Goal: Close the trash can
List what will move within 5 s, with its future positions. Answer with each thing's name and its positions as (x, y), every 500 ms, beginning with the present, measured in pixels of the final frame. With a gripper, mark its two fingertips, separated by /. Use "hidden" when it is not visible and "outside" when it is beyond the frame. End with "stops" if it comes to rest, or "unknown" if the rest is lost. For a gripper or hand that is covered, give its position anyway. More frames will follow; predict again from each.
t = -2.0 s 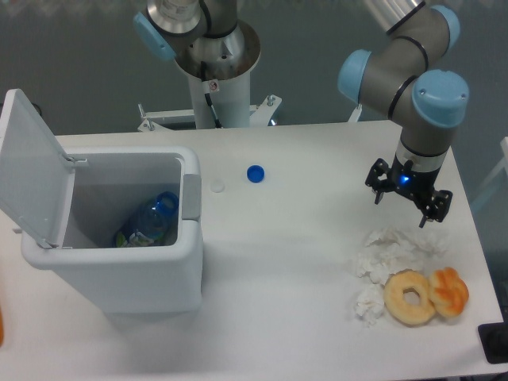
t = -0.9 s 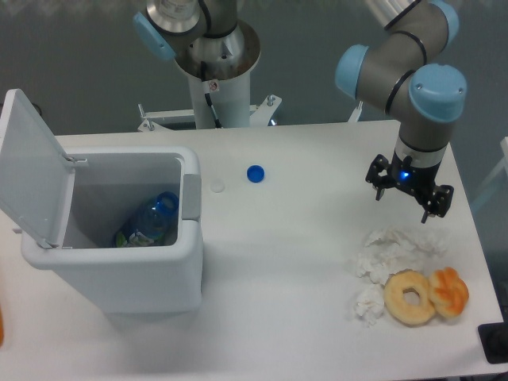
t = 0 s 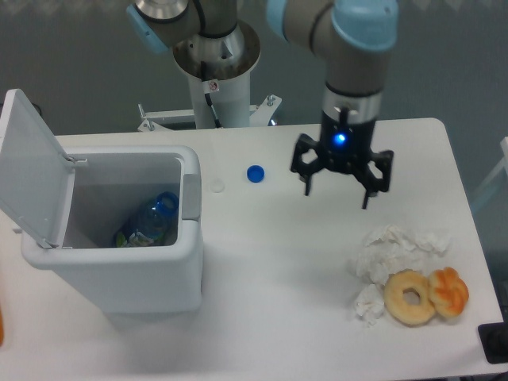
white trash can lid: (34, 171) (34, 171) (34, 171) (34, 171) (34, 171) (34, 171) (34, 171) (40, 172) (55, 174) (75, 179) (87, 188)
gripper: (358, 202)/(305, 190) (291, 170)/(231, 161) (186, 129)/(117, 116) (103, 91)/(28, 64) (54, 109)/outside (48, 125)/outside (68, 135)/outside (75, 134)/(5, 109) (114, 138)/(43, 120) (154, 151)/(84, 138) (176, 169)/(108, 159)

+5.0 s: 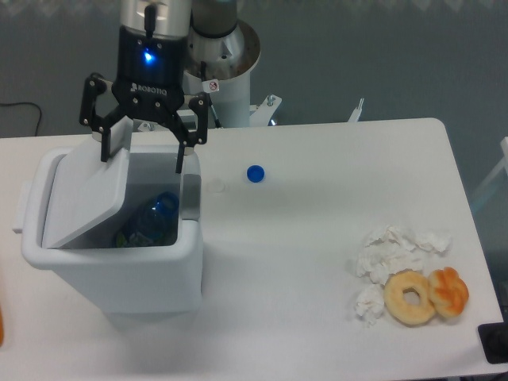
white trash can lid: (87, 188) (98, 194) (105, 198) (107, 199) stops
gripper: (176, 169)/(108, 159) (200, 187)/(135, 177) (206, 196)/(143, 187) (215, 204)/(155, 196) (221, 206)/(162, 198) (223, 209)/(165, 201) (223, 209)/(165, 201) (223, 211)/(165, 203) (231, 204)/(170, 196) (334, 204)/(277, 199) (403, 221)/(350, 213)

